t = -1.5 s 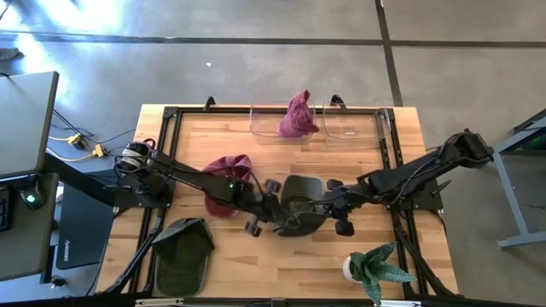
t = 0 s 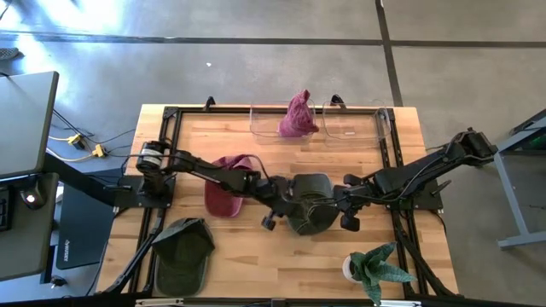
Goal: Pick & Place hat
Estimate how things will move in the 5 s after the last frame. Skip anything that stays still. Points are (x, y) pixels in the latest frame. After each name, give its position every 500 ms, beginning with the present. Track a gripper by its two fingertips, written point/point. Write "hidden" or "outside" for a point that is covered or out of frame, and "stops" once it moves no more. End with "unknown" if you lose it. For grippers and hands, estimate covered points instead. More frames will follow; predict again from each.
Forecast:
dark gray baseball cap: (312, 205) (315, 203) (318, 202) (319, 201) (324, 200) (325, 206) (320, 203) (316, 199) (316, 199) (316, 199) (314, 183)
robot's left gripper: (298, 210)/(296, 213) (286, 216)/(284, 218) (286, 208)/(285, 211) (286, 197)/(285, 200) (292, 192)/(292, 196) (313, 181)/(313, 184) (307, 201)/(306, 204) (304, 203)/(303, 206) (302, 203)/(301, 206) stops
robot's right gripper: (337, 209)/(337, 208) (346, 210)/(346, 209) (340, 203)/(341, 200) (317, 219)/(313, 205) (320, 210)/(320, 208) (326, 224)/(326, 223) (328, 222)/(328, 221) (320, 204)/(320, 203) (322, 204)/(323, 192) (322, 202)/(322, 197) (333, 177)/(333, 176)

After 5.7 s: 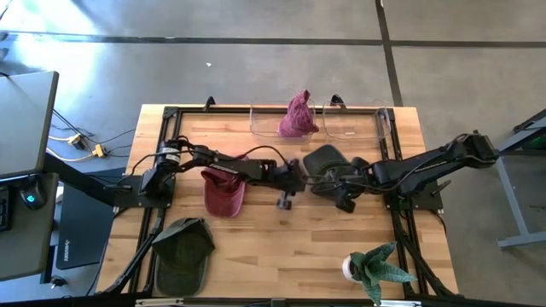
dark gray baseball cap: (329, 172) (330, 172) (330, 172) (329, 175) (321, 188) (314, 195) stops
robot's left gripper: (301, 185)/(301, 188) (310, 181)/(308, 185) (313, 172)/(309, 180) (312, 186)/(311, 187) (309, 194)/(309, 194) (305, 198)/(305, 198) (303, 202)/(303, 202) stops
robot's right gripper: (341, 186)/(341, 185) (341, 187)/(341, 187) (339, 194)/(339, 194) (336, 190)/(336, 190) (320, 204)/(320, 204) (325, 205)/(325, 205) (328, 194)/(328, 194) (323, 195)/(323, 195) (313, 198)/(313, 198) (316, 190)/(316, 182) (316, 183)/(316, 182)

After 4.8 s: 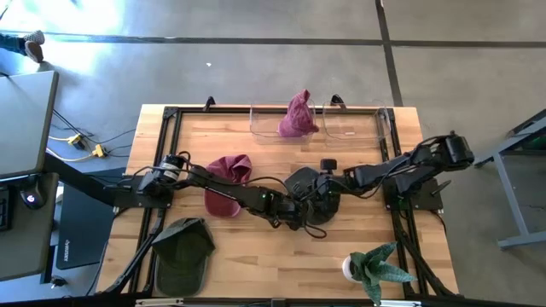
dark gray baseball cap: (312, 195) (313, 197) (312, 194) (310, 194) (306, 194) (305, 194) (302, 194) (300, 191) stops
robot's left gripper: (299, 203)/(299, 203) (299, 204)/(299, 204) (299, 205)/(299, 205) (298, 206)/(298, 206) (295, 206)/(295, 206) (288, 206)/(288, 206) (286, 200)/(285, 200) (269, 181)/(263, 189) (288, 225)/(283, 231) (300, 209)/(292, 215) (298, 211)/(289, 220)
robot's right gripper: (315, 187)/(315, 181) (318, 176)/(319, 176) (314, 189)/(314, 188) (319, 171)/(319, 171) (321, 190)/(322, 183) (325, 218)/(320, 205) (311, 224)/(310, 222) (304, 223)/(304, 223) (322, 212)/(322, 212) (327, 215)/(327, 215) (328, 215)/(328, 215)

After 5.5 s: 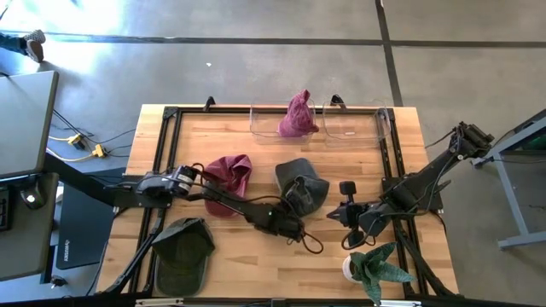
dark gray baseball cap: (302, 187) (301, 194) (299, 199) (296, 198) (295, 204) stops
robot's left gripper: (294, 196)/(288, 203) (287, 210)/(286, 210) (287, 207)/(287, 207) (286, 195)/(286, 195) (288, 194)/(288, 194) (283, 218)/(283, 218) (281, 220)/(281, 220) (281, 213)/(281, 213) (281, 210)/(281, 210) (280, 208)/(280, 208) (278, 206)/(278, 206)
robot's right gripper: (328, 216)/(328, 215) (329, 222)/(328, 218) (323, 229)/(319, 215) (310, 224)/(306, 211) (298, 214)/(298, 205) (308, 243)/(306, 240) (309, 241)/(303, 230) (313, 243)/(305, 233) (305, 224)/(297, 218) (310, 227)/(310, 226) (318, 232)/(311, 222)

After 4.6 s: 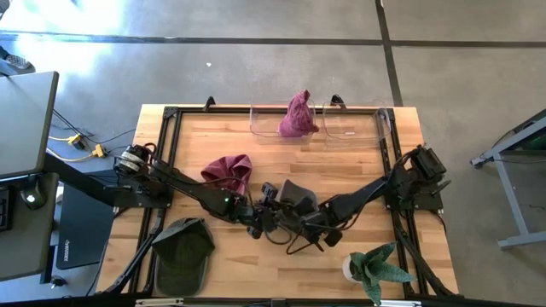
dark gray baseball cap: (296, 208) (296, 208) (297, 208) (297, 207) (294, 207) (290, 202) (288, 198) (289, 201) (293, 206) (298, 207) (298, 205)
robot's left gripper: (280, 208)/(280, 208) (277, 206)/(277, 206) (273, 204)/(273, 204) (273, 205)/(273, 205) (275, 204)/(275, 204) (276, 199)/(276, 199) (272, 195)/(272, 195) (276, 207)/(276, 207) (279, 209)/(279, 209) (287, 204)/(287, 204) (288, 201)/(288, 201)
robot's right gripper: (310, 226)/(308, 224) (315, 233)/(308, 224) (320, 234)/(319, 232) (317, 225)/(314, 220) (311, 237)/(306, 224) (293, 235)/(291, 222) (298, 227)/(297, 224) (310, 223)/(308, 218) (299, 234)/(295, 219) (307, 222)/(305, 206) (303, 219)/(303, 203)

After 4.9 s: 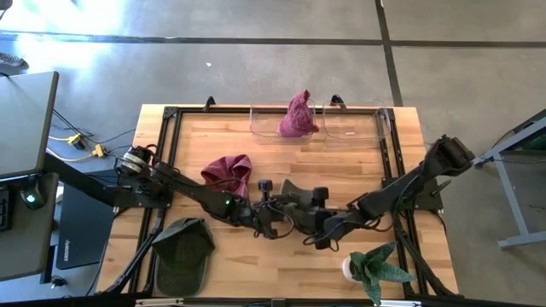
dark gray baseball cap: (298, 207) (297, 197) (296, 188) (295, 190) (320, 156) (345, 125) (355, 119) (356, 120) stops
robot's left gripper: (288, 203)/(288, 203) (283, 187)/(283, 187) (284, 187)/(284, 187) (284, 196)/(285, 197) (263, 183)/(265, 193) (272, 191)/(274, 201) (276, 194)/(278, 204) stops
robot's right gripper: (300, 225)/(300, 209) (304, 219)/(305, 203) (290, 214)/(293, 199) (291, 212)/(291, 210) (316, 176)/(316, 175) (358, 118)/(359, 117) (363, 103)/(364, 102) (364, 104)/(365, 103) (365, 109)/(367, 107) (364, 109)/(373, 104) (361, 120)/(365, 117)

